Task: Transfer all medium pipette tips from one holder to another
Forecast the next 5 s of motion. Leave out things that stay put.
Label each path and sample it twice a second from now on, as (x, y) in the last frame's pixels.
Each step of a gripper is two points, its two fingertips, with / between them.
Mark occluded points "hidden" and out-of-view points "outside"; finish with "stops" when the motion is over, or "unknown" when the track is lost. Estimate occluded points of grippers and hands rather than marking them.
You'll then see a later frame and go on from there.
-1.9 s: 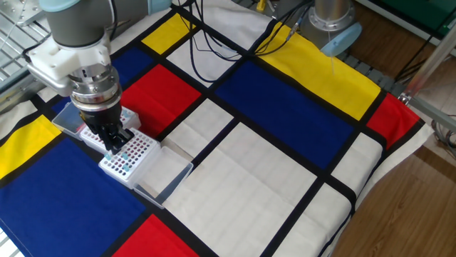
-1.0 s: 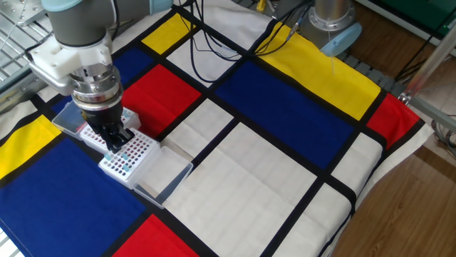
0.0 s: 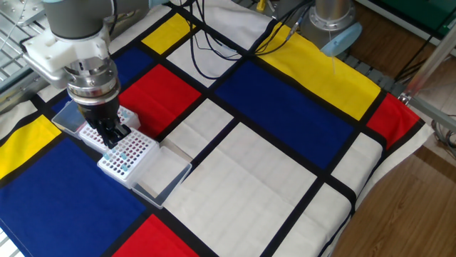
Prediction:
blue pipette tip: (114, 148) (110, 143) (106, 136) (98, 131) (88, 128) (82, 127) stops
black robot gripper: (110, 148)/(115, 146) (108, 143)/(112, 141) (103, 134)/(107, 132) (94, 129)/(98, 127) (84, 127)/(89, 125) (77, 126)/(82, 124) stops

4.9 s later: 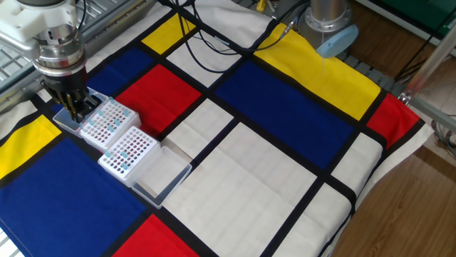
black robot gripper: (78, 123)/(82, 121) (78, 123)/(82, 121) (78, 124)/(82, 121) (79, 122)/(83, 120) (81, 121)/(85, 119) (81, 121)/(85, 119) (81, 123)/(85, 120) (85, 121)/(89, 119) (89, 120)/(93, 118) (85, 118)/(94, 120) (86, 125)/(96, 129)

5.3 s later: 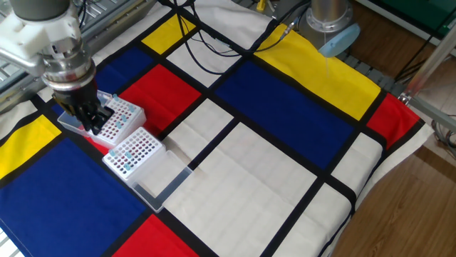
black robot gripper: (88, 131)/(97, 135) (91, 141)/(100, 145) (95, 151)/(103, 154) (98, 156)/(107, 160) (101, 155)/(109, 159) (103, 154)/(111, 158) (104, 153)/(113, 156) (105, 153)/(112, 156) (105, 153)/(111, 154) (105, 153)/(110, 152) (102, 148)/(107, 145)

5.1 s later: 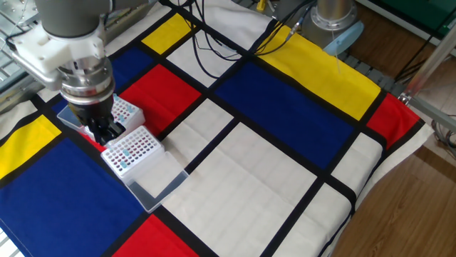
blue pipette tip: (105, 146) (103, 141) (102, 135) (98, 130) (98, 128) (100, 130) (102, 132) (103, 133) hidden hidden hidden
black robot gripper: (101, 146)/(105, 143) (100, 141)/(104, 138) (98, 134)/(103, 132) (95, 129)/(99, 127) (95, 128)/(99, 126) (97, 129)/(101, 127) (98, 131)/(103, 129) (99, 132)/(104, 131) (103, 137)/(110, 138) (107, 141)/(116, 144) (111, 145)/(121, 149)

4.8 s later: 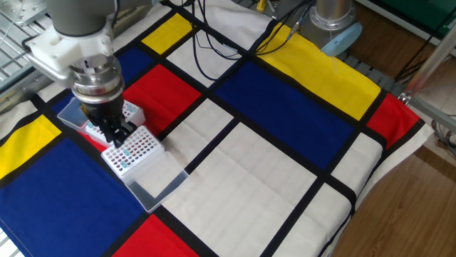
blue pipette tip: (126, 152) hidden hidden hidden hidden hidden (124, 155) (123, 153) (119, 148) (111, 139) (101, 126)
black robot gripper: (109, 143)/(118, 147) (115, 148)/(124, 153) (118, 153)/(128, 157) (119, 154)/(129, 159) (121, 156)/(129, 159) (121, 156)/(127, 158) (120, 157)/(125, 157) (118, 156)/(122, 154) (114, 149)/(118, 147) (107, 140)/(111, 137) (98, 127)/(102, 125)

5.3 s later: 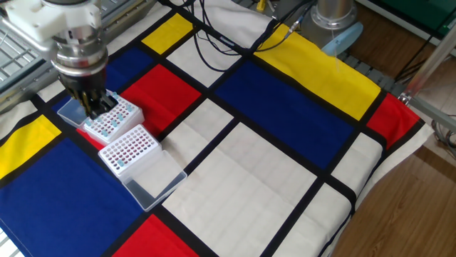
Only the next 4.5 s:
black robot gripper: (92, 119)/(96, 117) (91, 113)/(95, 110) (91, 108)/(96, 106) (95, 109)/(99, 107) (97, 110)/(101, 108) (98, 111)/(102, 109) (98, 111)/(103, 110) (95, 110)/(105, 113) (94, 110)/(105, 115) (94, 113)/(106, 119)

